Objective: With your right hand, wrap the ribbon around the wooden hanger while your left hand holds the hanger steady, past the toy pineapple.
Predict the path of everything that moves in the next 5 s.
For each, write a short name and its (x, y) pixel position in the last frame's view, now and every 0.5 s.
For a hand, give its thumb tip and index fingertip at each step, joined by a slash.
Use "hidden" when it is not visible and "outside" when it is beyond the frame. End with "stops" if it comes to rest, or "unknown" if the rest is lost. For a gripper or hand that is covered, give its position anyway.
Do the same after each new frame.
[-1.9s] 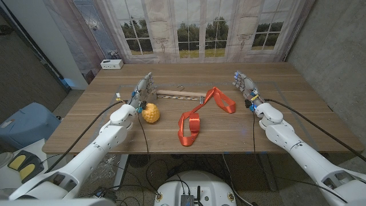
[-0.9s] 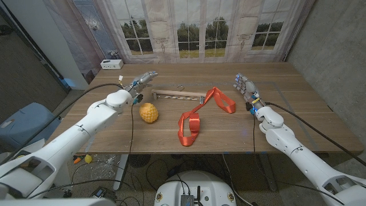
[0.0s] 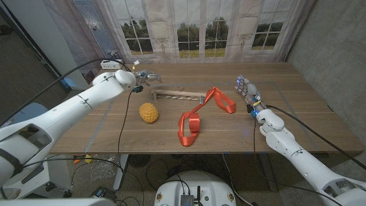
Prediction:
left robot hand: (161, 82)/(158, 77) (161, 82)/(159, 77) (162, 83)/(159, 77) (162, 84)/(160, 78) (166, 88)/(164, 80) (168, 91)/(167, 82) (169, 94)/(170, 84) (171, 96)/(174, 87) stops

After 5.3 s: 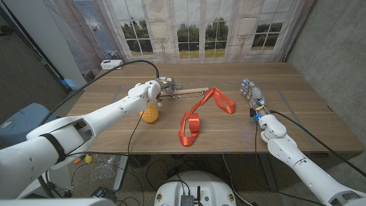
wooden clip hanger: (181, 93) (179, 91) (175, 87) (172, 83) (170, 80) (171, 77) (171, 76) (171, 75) (169, 75) stops
left robot hand: (172, 95)/(175, 89) (169, 93)/(172, 87) (166, 88)/(169, 83) (163, 84)/(166, 78) (160, 81)/(165, 74) (160, 79)/(166, 72) (159, 79)/(165, 70) (157, 79)/(164, 70) (156, 79)/(161, 70) stops
right robot hand: (240, 90)/(244, 80) (239, 90)/(242, 79) (237, 91)/(239, 79) (235, 94)/(234, 82) (234, 98)/(229, 85) (232, 103)/(223, 92) (227, 107)/(216, 99) (221, 112)/(208, 105) (213, 113)/(201, 110) (206, 109)/(195, 112) (201, 103)/(191, 107)

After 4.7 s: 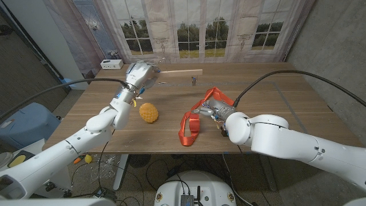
red ribbon with spool: (201, 114) (201, 114) (201, 114) (201, 114) (201, 114) (204, 114) (206, 113) (208, 110) (212, 106) (215, 101) (217, 95)
right robot hand: (204, 106)/(193, 112) (199, 103)/(189, 108) (196, 109)/(182, 116) (194, 112)/(180, 120) (193, 114)/(184, 122) (194, 119)/(194, 125) (198, 117)/(202, 119) (205, 109)/(210, 104) (213, 97)/(217, 90) (218, 88)/(221, 81) (222, 79)/(224, 72)

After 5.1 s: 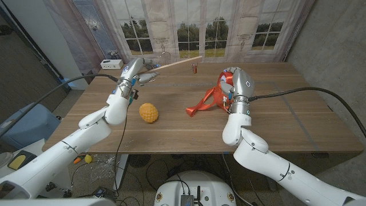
wooden clip hanger: (165, 69) (168, 71) (170, 73) (172, 75) (174, 76) (176, 74) (178, 71) (181, 65) (184, 57) (187, 49) (190, 48)
red ribbon with spool: (217, 94) (218, 88) (217, 81) (215, 76) (211, 72) (209, 70) (210, 71) (213, 77) (214, 76) (214, 75) (218, 75)
left robot hand: (159, 74)/(158, 66) (160, 75)/(160, 67) (162, 77)/(162, 70) (163, 78)/(164, 71) (166, 78)/(167, 71) (167, 76)/(168, 69) (170, 74)/(170, 66) (172, 68)/(172, 60) (175, 60)/(174, 52) (177, 53)/(177, 44) (179, 52)/(179, 43)
right robot hand: (223, 78)/(225, 70) (225, 66)/(227, 58) (223, 54)/(224, 46) (216, 44)/(217, 35) (208, 38)/(207, 28) (205, 37)/(204, 26) (209, 46)/(208, 35) (213, 64)/(212, 53) (212, 76)/(211, 66) (212, 88)/(211, 79) (218, 87)/(217, 79)

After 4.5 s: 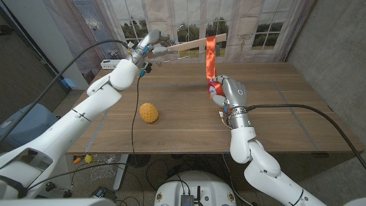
wooden clip hanger: (188, 48) (190, 48) (193, 48) (192, 51) (191, 54) (187, 59) (182, 67) (179, 76) (176, 81) (176, 81) (178, 78)
red ribbon with spool: (214, 75) (218, 75) (222, 75) (222, 74) (220, 74) (219, 75) (219, 75) (219, 73) (216, 72) (213, 70) (211, 66)
left robot hand: (177, 52)/(177, 43) (179, 52)/(179, 43) (180, 53)/(181, 43) (178, 57)/(179, 48) (177, 60)/(177, 51) (173, 65)/(174, 56) (169, 71)/(171, 63) (165, 79)/(168, 71) (163, 83)/(167, 76) (165, 82)/(168, 75) (168, 80)/(170, 73)
right robot hand: (212, 89)/(210, 80) (218, 87)/(217, 79) (225, 85)/(224, 78) (229, 77)/(229, 70) (229, 69)/(230, 63) (228, 61)/(230, 55) (232, 49)/(234, 42) (234, 37)/(235, 30) (229, 28)/(229, 21) (220, 22)/(219, 13) (211, 17)/(209, 6)

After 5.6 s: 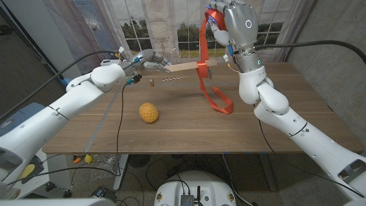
wooden clip hanger: (180, 69) (183, 61) (184, 55) (185, 49) (187, 45) (188, 42) (190, 44) (193, 49) (191, 57) (189, 65) (185, 73)
red ribbon with spool: (210, 60) (214, 59) (219, 62) (221, 67) (221, 69) (218, 69) (218, 68) (219, 70) (219, 72) (217, 74) (214, 75)
left robot hand: (170, 72)/(171, 65) (172, 65)/(172, 58) (173, 60)/(173, 52) (175, 55)/(173, 47) (175, 51)/(174, 43) (176, 50)/(175, 41) (178, 52)/(177, 43) (178, 57)/(178, 48) (177, 63)/(177, 55) (174, 69)/(176, 62) (171, 76)/(174, 69)
right robot hand: (210, 19)/(208, 6) (219, 34)/(219, 20) (228, 51)/(229, 39) (232, 69)/(234, 58) (231, 80)/(232, 70) (227, 86)/(228, 77) (228, 87)/(228, 79) (231, 83)/(231, 76) (231, 76)/(232, 69) (229, 66)/(230, 59) (225, 56)/(226, 48)

